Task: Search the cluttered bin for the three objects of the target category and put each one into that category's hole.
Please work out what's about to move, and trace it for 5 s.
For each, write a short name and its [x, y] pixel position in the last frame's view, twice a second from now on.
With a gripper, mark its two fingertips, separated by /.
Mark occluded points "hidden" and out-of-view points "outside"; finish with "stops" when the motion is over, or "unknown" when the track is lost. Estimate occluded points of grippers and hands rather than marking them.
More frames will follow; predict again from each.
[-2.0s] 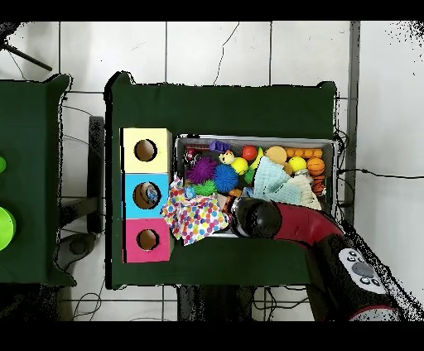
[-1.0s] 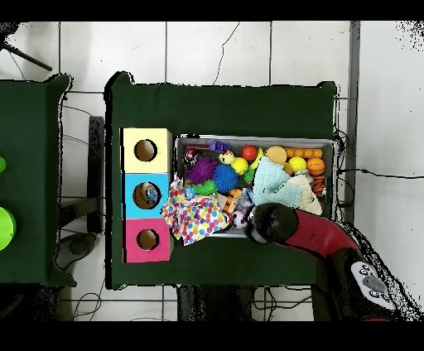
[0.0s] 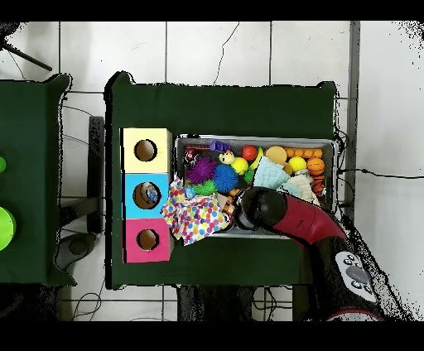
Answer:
gripper: [245, 202]/[255, 210] [239, 207]/[250, 215] [243, 206]/[253, 214] [248, 202]/[257, 211] [246, 199]/[255, 208] [243, 195]/[252, 204] [245, 193]/[253, 202] [247, 194]/[251, 199] [246, 194]/[251, 199] [234, 205]/[240, 210] [234, 205]/[240, 210]

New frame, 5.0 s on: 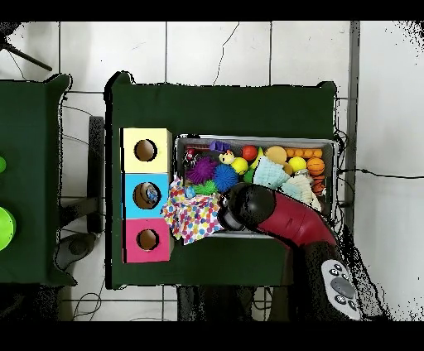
blue and grey plush toy: hidden hidden hidden hidden hidden [202, 201] [201, 196] [195, 191] [195, 197] [191, 201] hidden
polka-dot cloth: [193, 213] [193, 213] [193, 213] [193, 212] [195, 209] [195, 209] [197, 207] [200, 202] [200, 203] [199, 204] [193, 207]
gripper: [233, 206]/[239, 211] [236, 202]/[242, 207] [226, 205]/[233, 210] [196, 202]/[204, 207] [180, 204]/[187, 210] [178, 206]/[184, 212] [187, 192]/[193, 198] [183, 182]/[188, 188] [176, 185]/[180, 192] [175, 188]/[178, 196] [186, 214]/[190, 222]

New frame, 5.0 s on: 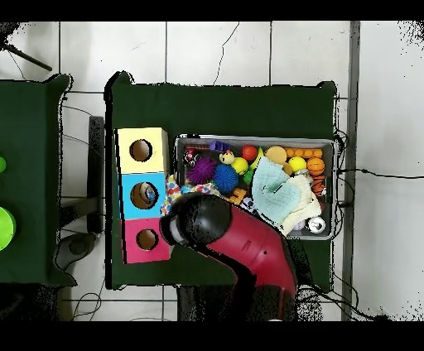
gripper: [190, 218]/[195, 227] [203, 217]/[207, 226] [195, 214]/[200, 223] [194, 213]/[200, 221] [204, 202]/[211, 211] [223, 188]/[230, 197] [234, 179]/[243, 189] [237, 170]/[246, 180] [237, 160]/[245, 169] [237, 163]/[245, 172] [231, 168]/[238, 176]

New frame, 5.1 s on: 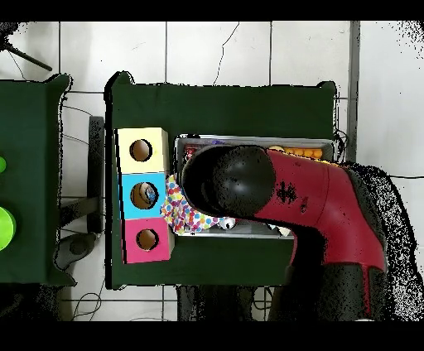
blue and grey plush toy: hidden hidden hidden [243, 165] [235, 162] [230, 161] [225, 167] [225, 176] hidden [232, 219] [230, 205]
gripper: [230, 168]/[238, 176] [233, 165]/[241, 172] [236, 167]/[243, 174] [236, 167]/[244, 174] [226, 165]/[234, 172] [222, 162]/[230, 168] [217, 166]/[224, 171] [218, 187]/[225, 192] [228, 210]/[235, 217] [235, 209]/[244, 217] [233, 185]/[243, 194]

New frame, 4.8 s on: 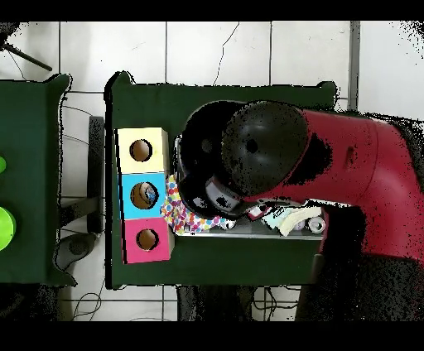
blue and grey plush toy: [232, 206] [227, 203] [232, 157] hidden hidden [223, 181] hidden hidden hidden [233, 150] [232, 164]
gripper: [235, 198]/[245, 207] [231, 181]/[242, 190] [229, 158]/[239, 166] [225, 167]/[232, 174] [220, 184]/[227, 190] [220, 179]/[226, 185] [225, 202]/[232, 209] [228, 212]/[237, 220] [223, 192]/[234, 201] [227, 160]/[235, 167] [234, 171]/[240, 178]

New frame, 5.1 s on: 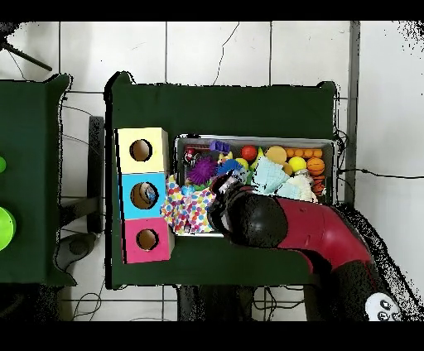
blue and grey plush toy: [232, 172] hidden hidden [225, 169] [225, 171] [224, 179] [224, 187] [229, 191] [233, 192] [227, 193] [221, 193]
gripper: [228, 185]/[235, 191] [223, 217]/[232, 224] [221, 217]/[231, 225] [217, 185]/[227, 192] [211, 170]/[220, 177] [213, 185]/[221, 190] [213, 193]/[221, 198] [221, 198]/[229, 203] [226, 196]/[233, 201] [217, 199]/[224, 203] [206, 204]/[213, 207]

